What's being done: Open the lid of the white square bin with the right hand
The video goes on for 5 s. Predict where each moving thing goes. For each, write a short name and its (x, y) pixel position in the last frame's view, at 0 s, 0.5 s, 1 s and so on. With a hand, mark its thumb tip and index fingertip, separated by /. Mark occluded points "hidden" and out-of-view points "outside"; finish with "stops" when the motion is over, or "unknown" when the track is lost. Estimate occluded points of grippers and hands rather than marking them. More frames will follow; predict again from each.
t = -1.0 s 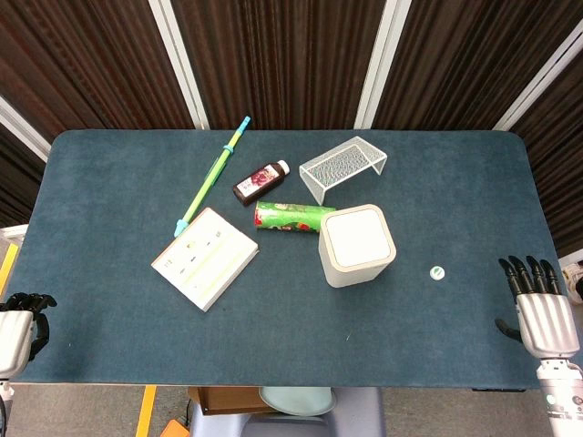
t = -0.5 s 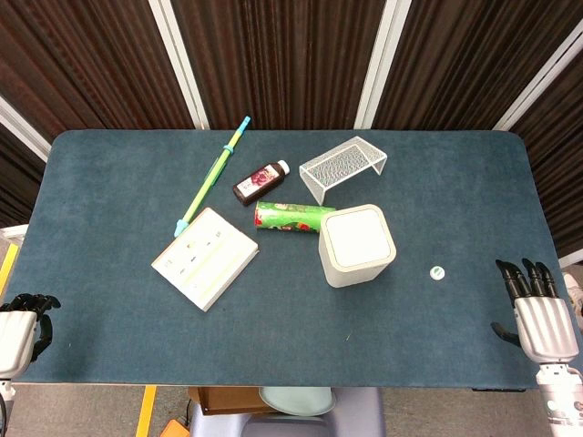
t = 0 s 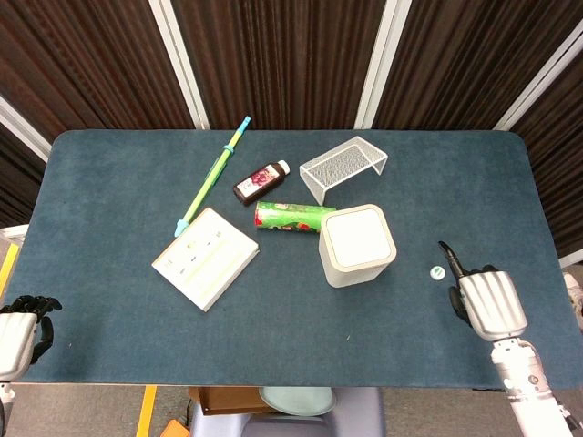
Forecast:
right robot hand: (452, 289)/(440, 242) (390, 292)/(373, 258) (381, 291)/(363, 257) (379, 287)/(362, 254) (384, 284)/(367, 247) (409, 278)/(393, 230) (460, 294)/(450, 238) (475, 298)/(469, 249) (467, 294)/(462, 255) (455, 291)/(449, 258) (449, 288)/(445, 260)

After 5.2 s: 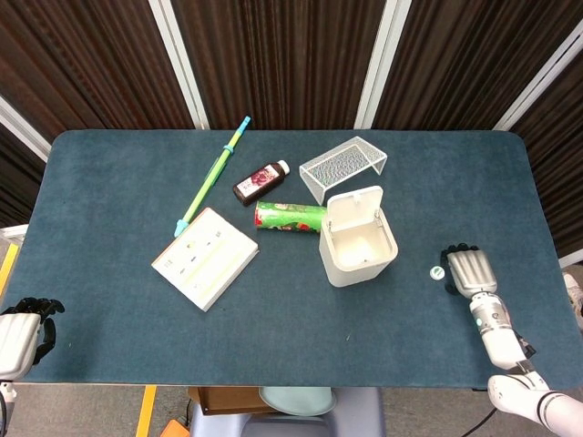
white and green bottle cap: (437, 272) (437, 272) (437, 274) (438, 275) (439, 276) (422, 268) (408, 265) (386, 256) hidden hidden hidden
right robot hand: (447, 287)/(443, 261) (444, 285)/(440, 263) (442, 283)/(438, 264) (441, 283)/(438, 265) (441, 283)/(438, 266) (424, 277)/(422, 258) (410, 274)/(408, 255) (388, 264)/(384, 245) (376, 254)/(366, 226) (391, 267)/(376, 221) (448, 297)/(439, 237)

